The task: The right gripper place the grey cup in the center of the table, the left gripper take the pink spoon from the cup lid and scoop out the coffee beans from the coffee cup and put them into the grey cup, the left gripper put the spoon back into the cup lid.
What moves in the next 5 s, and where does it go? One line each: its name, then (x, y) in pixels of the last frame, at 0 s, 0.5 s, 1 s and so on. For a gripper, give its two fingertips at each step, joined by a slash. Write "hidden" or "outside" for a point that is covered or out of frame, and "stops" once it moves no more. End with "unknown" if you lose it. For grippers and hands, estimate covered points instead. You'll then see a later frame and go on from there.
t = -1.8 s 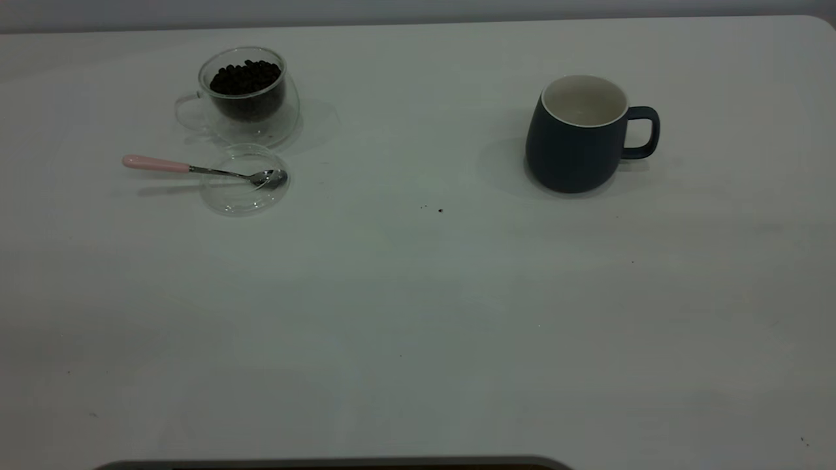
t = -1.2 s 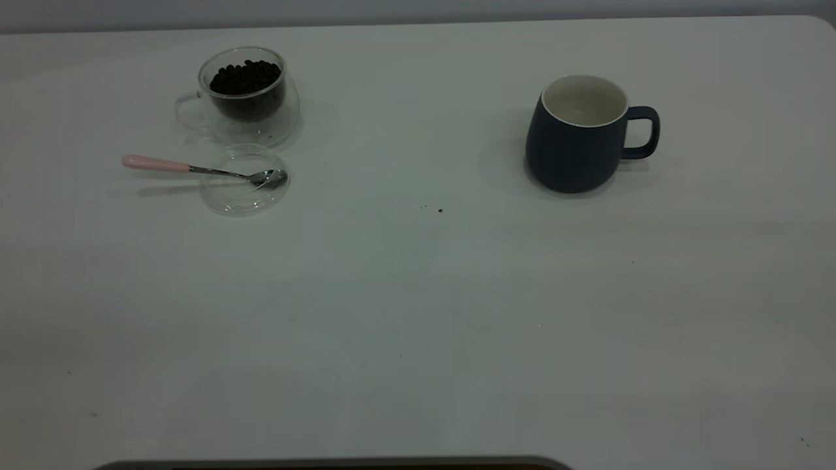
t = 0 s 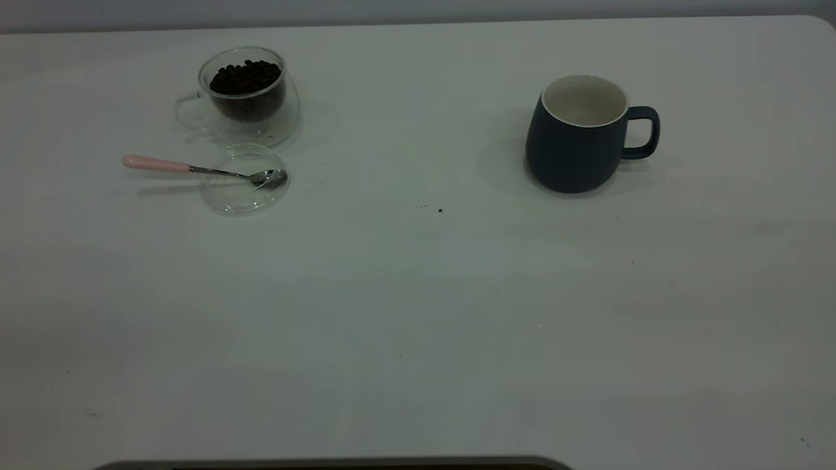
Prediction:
dark grey mug: (583, 134) (583, 134) (583, 134) (583, 134) (583, 134) (569, 137) (515, 140) (456, 138) (448, 137) stops
robot's right gripper: outside outside outside (709, 95)/(730, 63) (656, 109)/(656, 68) (639, 156)/(643, 118) (558, 181)/(560, 142) (490, 159)/(497, 124) (539, 88)/(551, 51) (639, 95)/(688, 99) outside

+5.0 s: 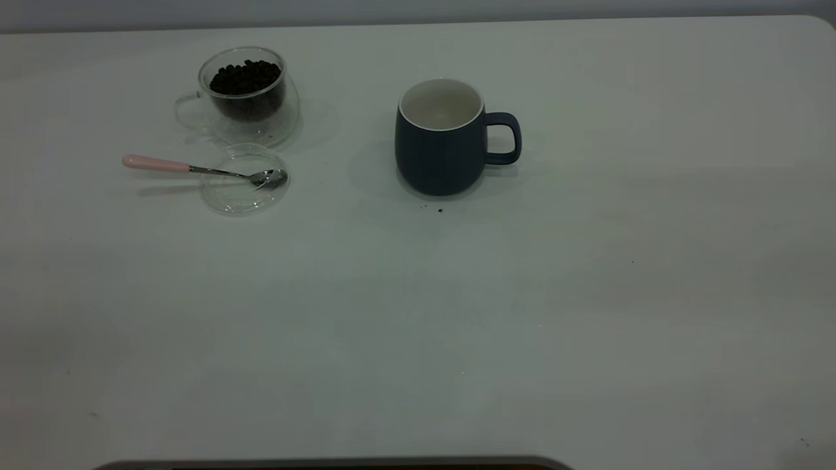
robot's left gripper: outside outside outside outside outside outside outside outside outside (44, 141)/(74, 121) (86, 134)/(119, 111)

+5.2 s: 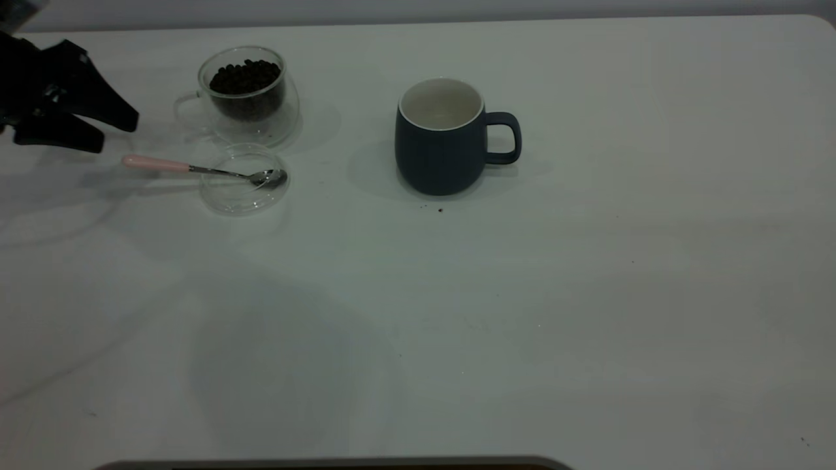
pink-handled spoon: (204, 170) (204, 170) (204, 170) (204, 170) (205, 169) (202, 166) (170, 144) (160, 69) (181, 13) (180, 26) (180, 50)
robot's left gripper: (103, 139)/(137, 118) (142, 159)/(169, 137) (155, 169)/(180, 146) (167, 173)/(187, 149) (168, 177)/(188, 152) (178, 166)/(183, 158) (131, 140)/(133, 134) (110, 29)/(112, 22) (149, 9)/(151, 3) (153, 18)/(157, 14) (155, 43)/(158, 39)

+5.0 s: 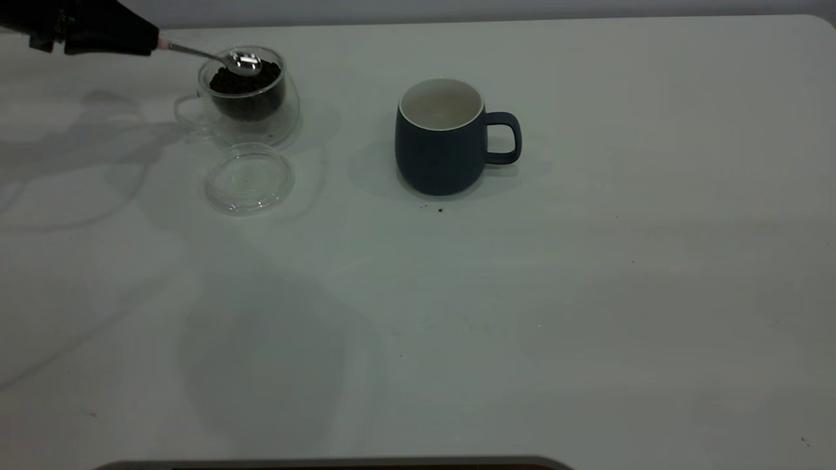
pink-handled spoon: (180, 50) (196, 74) (189, 70) (183, 65) (179, 63) (162, 53) (176, 42) (220, 41) (277, 44) (329, 55) (381, 66)
spoonful of coffee beans: (248, 76) (255, 76) (252, 75) (251, 74) (246, 72) (234, 59) (247, 45) (290, 46) (346, 53) (397, 67) (448, 81)
robot's left gripper: (155, 43)/(158, 39) (170, 69)/(173, 64) (169, 63)/(172, 56) (157, 63)/(159, 54) (154, 62)/(156, 53) (133, 54)/(134, 45) (137, 41)/(138, 32) (193, 39)/(194, 29) (248, 40)/(250, 31) (313, 50)/(315, 41) (356, 60)/(359, 52)

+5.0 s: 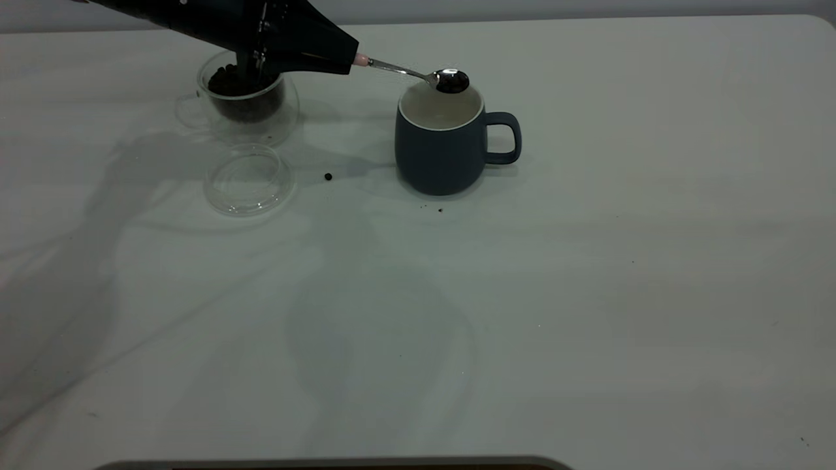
pink-handled spoon: (385, 67) hidden hidden hidden hidden (185, 160) (192, 157) (216, 159) (215, 163) (216, 171) (216, 174)
robot's left gripper: (356, 60)/(359, 53) (355, 58)/(357, 56) outside outside (139, 111)/(141, 105) (151, 151)/(153, 144) (153, 152)/(155, 146) (188, 153)/(191, 147) (185, 159)/(190, 151) (140, 174)/(158, 143) outside

